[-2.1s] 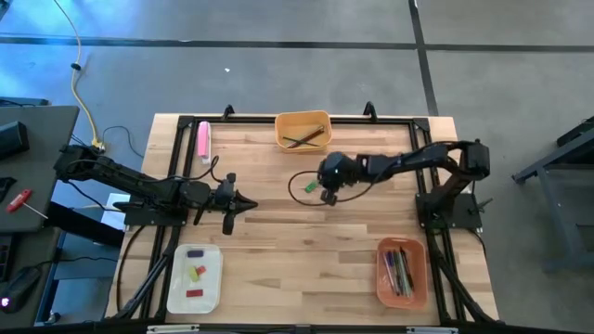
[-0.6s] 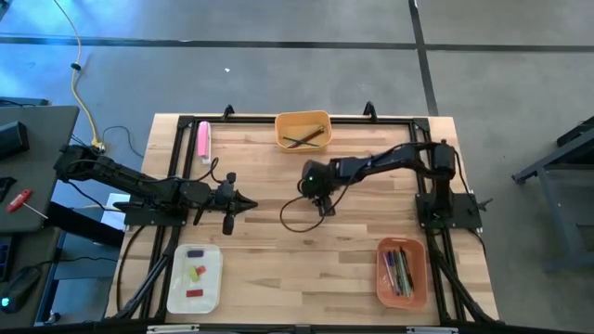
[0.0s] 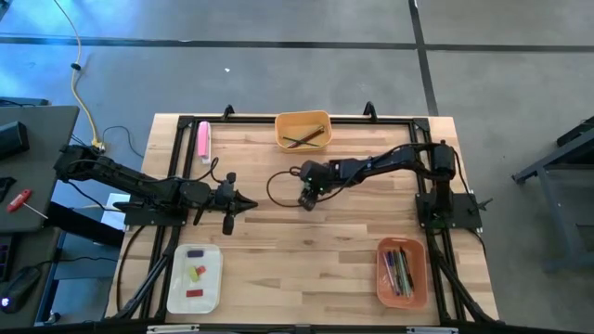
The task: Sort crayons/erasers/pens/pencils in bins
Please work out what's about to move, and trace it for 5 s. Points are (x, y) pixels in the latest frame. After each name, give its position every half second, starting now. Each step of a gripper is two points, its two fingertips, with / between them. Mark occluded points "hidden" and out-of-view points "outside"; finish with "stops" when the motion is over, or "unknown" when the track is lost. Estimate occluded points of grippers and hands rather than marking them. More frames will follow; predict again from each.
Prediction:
green eraser: hidden hidden hidden hidden hidden hidden (274, 211) (271, 208) hidden (289, 232) (289, 232)
robot's left gripper: (258, 205)/(258, 205) (258, 206)/(258, 206) (258, 206)/(258, 206) (258, 206)/(258, 206) (258, 206)/(258, 206) (257, 206)/(257, 210) (257, 207)/(258, 211) (262, 207)/(263, 210) (271, 210)/(272, 213) (272, 212)/(272, 212) (263, 227)/(263, 227)
robot's right gripper: (303, 196)/(309, 188) (303, 190)/(310, 183) (300, 190)/(309, 185) (308, 193)/(316, 187) (306, 196)/(308, 193) (295, 203)/(296, 201) (278, 212)/(279, 210) (276, 210)/(276, 207) (276, 210)/(276, 208) (279, 212)/(279, 209) (294, 235)/(293, 224)

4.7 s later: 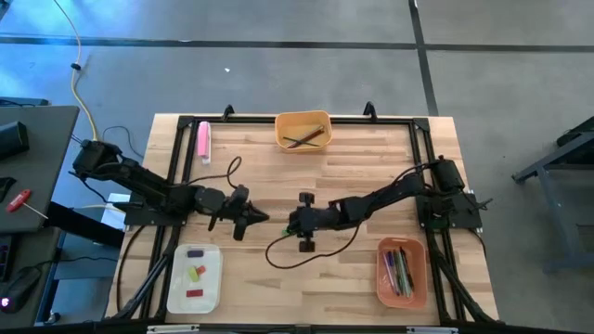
green eraser: (289, 232) (289, 232) (289, 232) (287, 232) (280, 232) (275, 231) (274, 229) (274, 227) (275, 225) hidden hidden
robot's left gripper: (270, 217)/(270, 218) (262, 230)/(262, 231) (269, 236)/(269, 240) (268, 237)/(270, 241) (267, 233)/(271, 238) (271, 231)/(274, 236) (274, 231)/(275, 233) (275, 232)/(275, 232) (275, 226)/(275, 227) (254, 249)/(254, 249) (201, 285)/(201, 285)
robot's right gripper: (287, 225)/(287, 218) (294, 236)/(294, 226) (295, 236)/(294, 227) (292, 232)/(292, 230) (286, 234)/(286, 231) (281, 234)/(281, 231) (279, 230)/(279, 228) (279, 230)/(279, 227) (285, 235)/(287, 223) (301, 219)/(301, 218) (303, 216)/(303, 216)

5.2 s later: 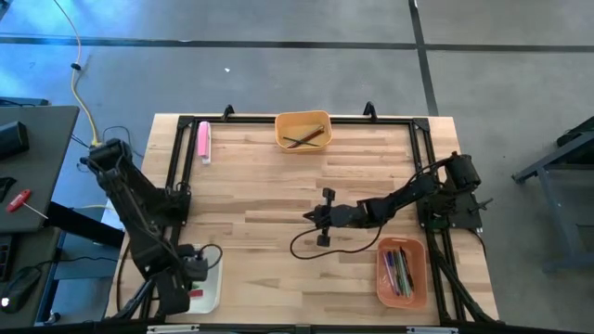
robot's left gripper: (192, 287)/(192, 288) (192, 287)/(192, 290) (192, 277)/(191, 287) (207, 270)/(205, 277) (261, 251)/(261, 251) (273, 216)/(273, 216) (255, 195)/(255, 196) (243, 187)/(243, 187) (237, 184)/(237, 185) (237, 181)/(237, 181) (235, 179)/(235, 179)
robot's right gripper: (303, 216)/(303, 216) (301, 214)/(301, 214) (302, 215)/(302, 215) (301, 213)/(301, 213) (297, 211)/(297, 211) (302, 195)/(302, 195) (311, 173)/(311, 173) (317, 169)/(317, 169) (358, 171)/(358, 171) (376, 171)/(376, 171) (377, 166)/(377, 166)

